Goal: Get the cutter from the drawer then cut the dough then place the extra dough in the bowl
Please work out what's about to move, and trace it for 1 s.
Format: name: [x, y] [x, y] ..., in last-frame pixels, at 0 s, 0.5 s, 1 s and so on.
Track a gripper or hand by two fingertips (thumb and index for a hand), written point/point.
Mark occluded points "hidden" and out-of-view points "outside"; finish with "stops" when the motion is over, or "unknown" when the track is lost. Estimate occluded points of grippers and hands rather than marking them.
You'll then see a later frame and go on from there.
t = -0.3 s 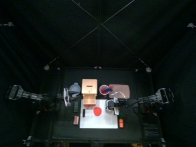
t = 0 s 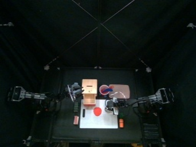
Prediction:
purple and silver controller: hidden [63, 145] [73, 141]
left gripper: [84, 90]/[83, 87] [84, 78]/[82, 75] [93, 78]/[92, 75]
right gripper: [106, 108]/[106, 105] [98, 112]/[98, 108] [92, 115]/[92, 111]
human hand: outside [58, 146]/[60, 141] [66, 144]/[70, 134]

